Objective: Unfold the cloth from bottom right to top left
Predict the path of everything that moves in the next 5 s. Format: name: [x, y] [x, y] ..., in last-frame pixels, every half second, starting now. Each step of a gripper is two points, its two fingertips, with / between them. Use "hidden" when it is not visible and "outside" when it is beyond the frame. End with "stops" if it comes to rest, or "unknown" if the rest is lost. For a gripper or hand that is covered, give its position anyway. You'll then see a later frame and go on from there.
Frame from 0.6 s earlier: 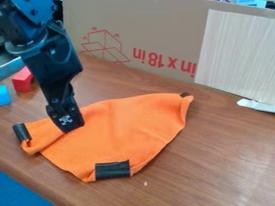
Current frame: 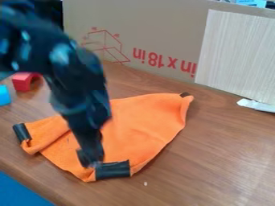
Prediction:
orange cloth with black taped corners: [109, 132] [109, 132] [109, 132] [109, 133] [108, 136] [108, 140] [107, 139] [107, 135] [107, 128] [105, 122] [104, 117]
black robot gripper: [95, 166]/[85, 164] [108, 181]/[99, 175] [121, 197]/[113, 186] [122, 198]/[113, 182] [119, 201]/[111, 180] [115, 190]/[110, 172] [115, 142]/[109, 133] [115, 104]/[106, 102] [106, 83]/[97, 83] [98, 69]/[90, 69] [95, 58]/[88, 58]

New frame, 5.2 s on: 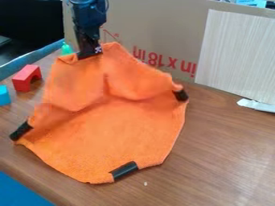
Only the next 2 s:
orange cloth with black taped corners: [103, 115] [102, 113] [102, 117] [102, 121] [102, 122]
black robot gripper: [94, 54]/[87, 54] [95, 51]/[89, 50] [96, 56]/[87, 51] [94, 61]/[82, 50] [92, 56]/[76, 42]

